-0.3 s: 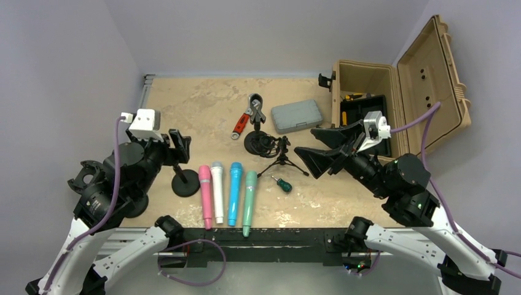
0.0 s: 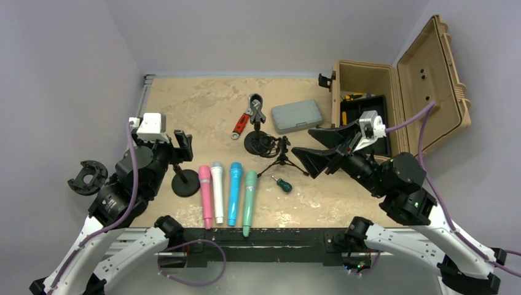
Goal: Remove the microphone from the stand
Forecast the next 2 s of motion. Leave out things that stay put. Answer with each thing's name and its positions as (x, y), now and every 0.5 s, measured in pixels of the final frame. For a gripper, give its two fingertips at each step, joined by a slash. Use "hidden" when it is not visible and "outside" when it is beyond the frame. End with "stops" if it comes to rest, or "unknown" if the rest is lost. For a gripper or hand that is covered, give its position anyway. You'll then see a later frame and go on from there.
robot's left gripper: (165, 134)/(190, 135) (170, 141)/(193, 137) (178, 149)/(199, 143) (166, 124)/(190, 124) (134, 122)/(161, 124)
robot's right gripper: (291, 147)/(306, 130) (287, 148)/(303, 130) (282, 150)/(297, 132) (295, 138)/(313, 125) (381, 116)/(397, 115)

